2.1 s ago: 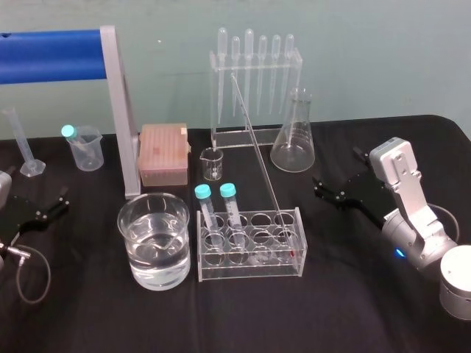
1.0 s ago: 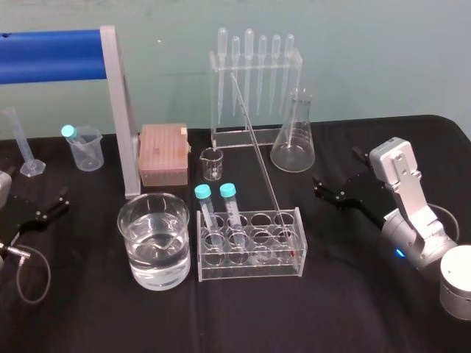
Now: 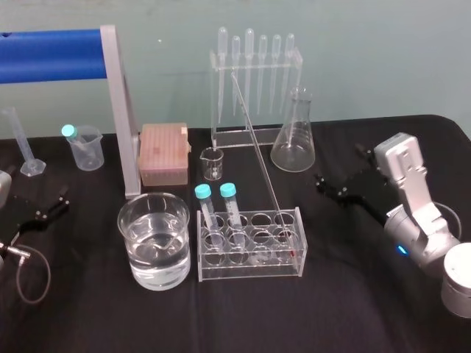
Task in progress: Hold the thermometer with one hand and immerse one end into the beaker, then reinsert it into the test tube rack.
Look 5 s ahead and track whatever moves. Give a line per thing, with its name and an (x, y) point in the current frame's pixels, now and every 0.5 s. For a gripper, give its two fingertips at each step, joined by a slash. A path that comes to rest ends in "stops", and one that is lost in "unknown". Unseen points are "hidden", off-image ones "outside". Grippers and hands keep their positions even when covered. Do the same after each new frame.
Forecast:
robot's right gripper: (317, 168)/(355, 147) (313, 124)/(355, 106) (265, 103)/(307, 81) (227, 111)/(267, 90) (218, 119)/(256, 102) (219, 119)/(256, 107) (219, 126)/(255, 112) (219, 125)/(256, 111) (221, 124)/(252, 111) (231, 121)/(245, 115) (238, 120)/(241, 118)

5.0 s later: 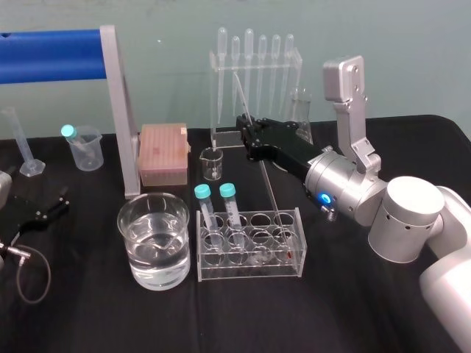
glass thermometer with red tip: (263, 164) (265, 156) (264, 105) (235, 58) (179, 65) (129, 102) (128, 126) (129, 140) (131, 152) (132, 163) (132, 162)
robot's right gripper: (238, 120)/(241, 118) (242, 110)/(245, 108) (249, 52)/(252, 51) outside outside (98, 46)/(100, 43) (99, 80)/(101, 78) (99, 105)/(100, 102) (101, 119)/(103, 116) stops

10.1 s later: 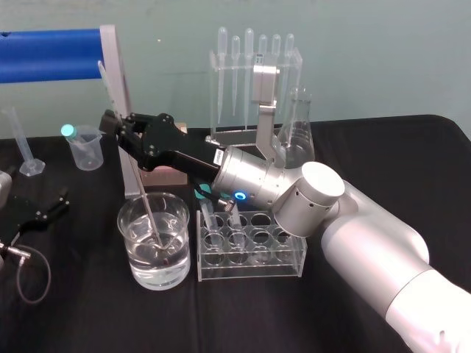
glass thermometer with red tip: (132, 162) (132, 162) (132, 162) (132, 162) (153, 130) (173, 99) (193, 68) (293, 72) (304, 109) (294, 126) (289, 138)
robot's right gripper: (101, 120)/(103, 117) (101, 120)/(103, 117) (101, 120)/(103, 117) (101, 119)/(103, 117) (101, 119)/(103, 117) (107, 85)/(108, 83) (167, 8)/(170, 5) (291, 17)/(294, 14) (295, 67)/(297, 65) (283, 83)/(285, 81) (278, 96)/(280, 94)

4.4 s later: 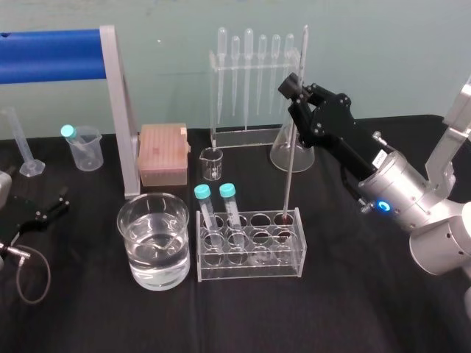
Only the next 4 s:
glass thermometer with red tip: (295, 124) (290, 135) (285, 147) (279, 158) (277, 160) (272, 163) (261, 166) stops
robot's right gripper: (284, 80)/(286, 78) (279, 94)/(281, 92) (272, 104)/(274, 103) (264, 116)/(266, 114) (260, 117)/(262, 116) (259, 118)/(263, 115) (251, 120)/(267, 108) (246, 125)/(272, 105) (259, 115)/(291, 95)

